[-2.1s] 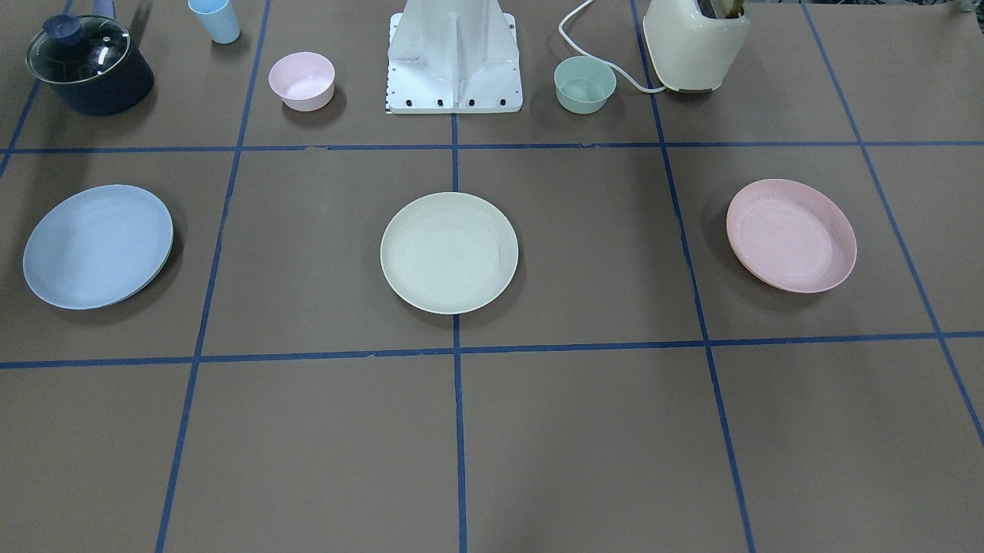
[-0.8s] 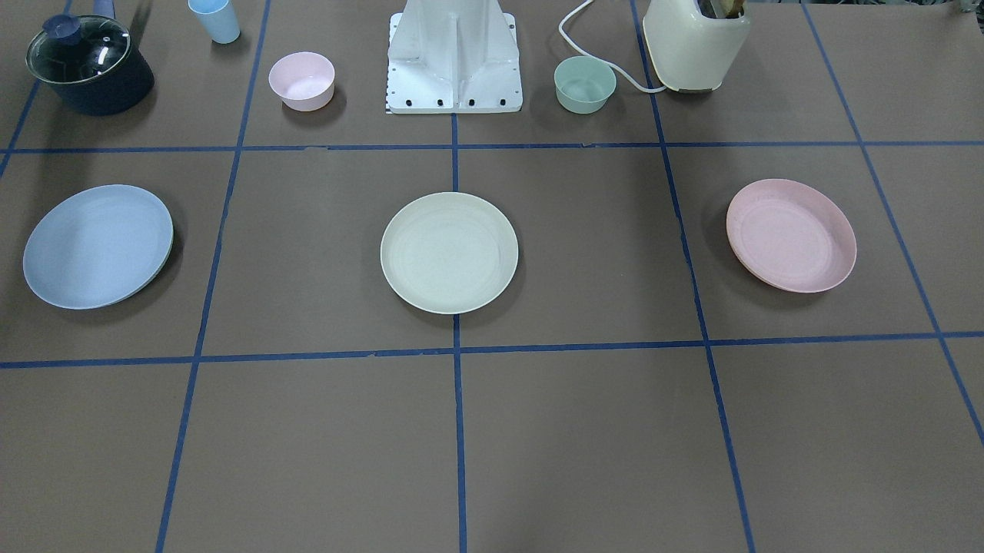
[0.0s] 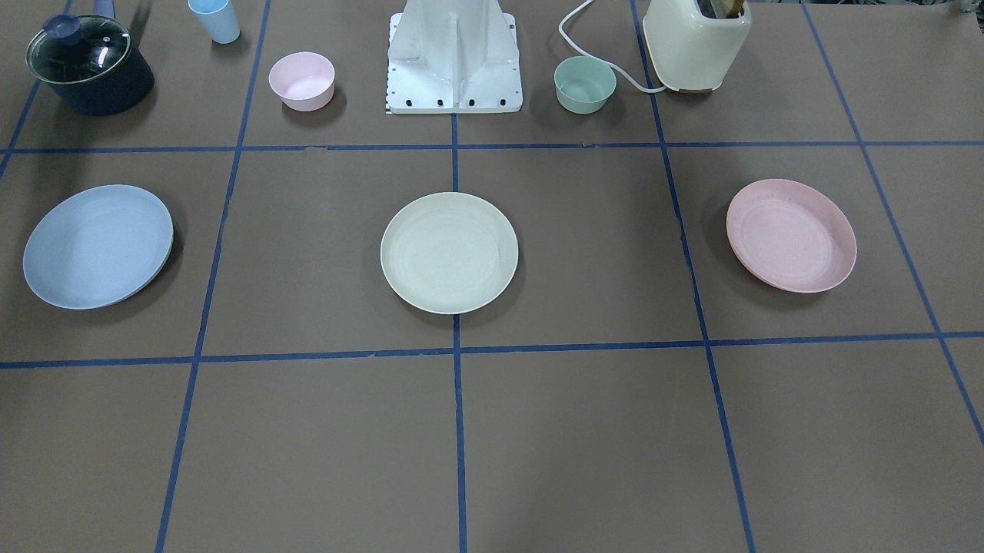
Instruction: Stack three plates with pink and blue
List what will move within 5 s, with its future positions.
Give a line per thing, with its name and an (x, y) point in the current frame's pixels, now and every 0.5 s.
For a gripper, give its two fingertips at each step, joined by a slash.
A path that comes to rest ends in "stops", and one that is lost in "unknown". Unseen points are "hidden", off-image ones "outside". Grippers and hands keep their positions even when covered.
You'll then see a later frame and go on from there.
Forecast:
pink plate: (790, 235) (790, 235) (790, 235) (788, 234) (779, 228) (771, 222) (747, 216) (679, 209) (602, 207) (520, 216) (475, 232)
robot's left gripper: outside (964, 236)/(902, 209) (907, 254)/(856, 236) (881, 252)/(836, 239) (864, 251)/(828, 241) (835, 243)/(832, 242) (840, 227)/(838, 226) (804, 221)/(801, 220) (655, 227)/(652, 226) (532, 248)/(530, 248) (515, 251)/(512, 250)

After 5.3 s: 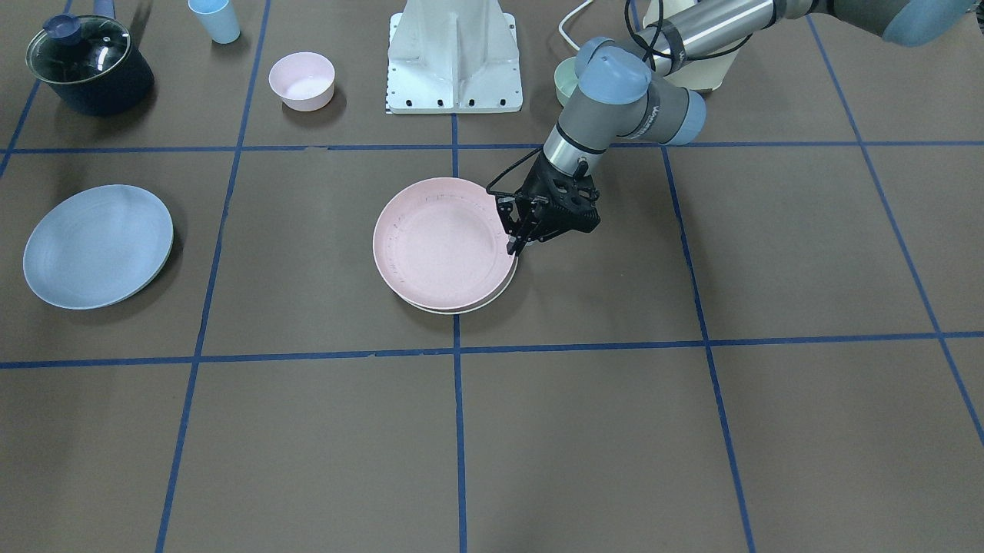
blue plate: (98, 246) (98, 246) (98, 246) (98, 246) (98, 246) (101, 246) (142, 252) (183, 259) (262, 258) (396, 243) (443, 233)
robot's left gripper: (513, 250)/(511, 250) (526, 253)/(501, 247) (577, 241)/(526, 221) (703, 235)/(647, 206) (751, 240)/(692, 211) stops
robot's right gripper: outside outside (1, 223)/outside (38, 219)/outside (60, 237)/(15, 242) (62, 244)/(35, 247) (54, 248)/(47, 248) (87, 248)/(84, 249) (197, 268)/(194, 269) (337, 245)/(335, 245) (379, 230)/(376, 231)

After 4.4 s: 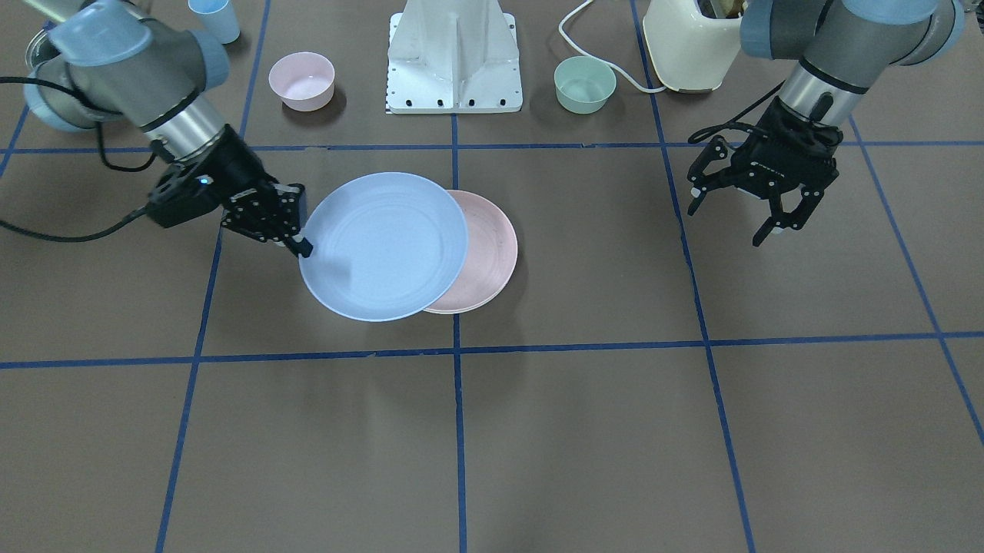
blue plate: (383, 246) (438, 233) (443, 238) (444, 242) stops
robot's left gripper: (751, 242)/(692, 213) (751, 242)/(692, 213) (751, 242)/(692, 214) (751, 243)/(692, 214) (751, 243)/(693, 214) (759, 244)/(700, 216) (839, 250)/(774, 223) outside/(924, 225) outside outside outside
robot's right gripper: (310, 253)/(307, 254) (377, 230)/(375, 230) (380, 235)/(378, 236) (385, 234)/(381, 234) (400, 238)/(370, 240) (363, 250)/(305, 250) (173, 281)/(95, 287) outside outside outside outside

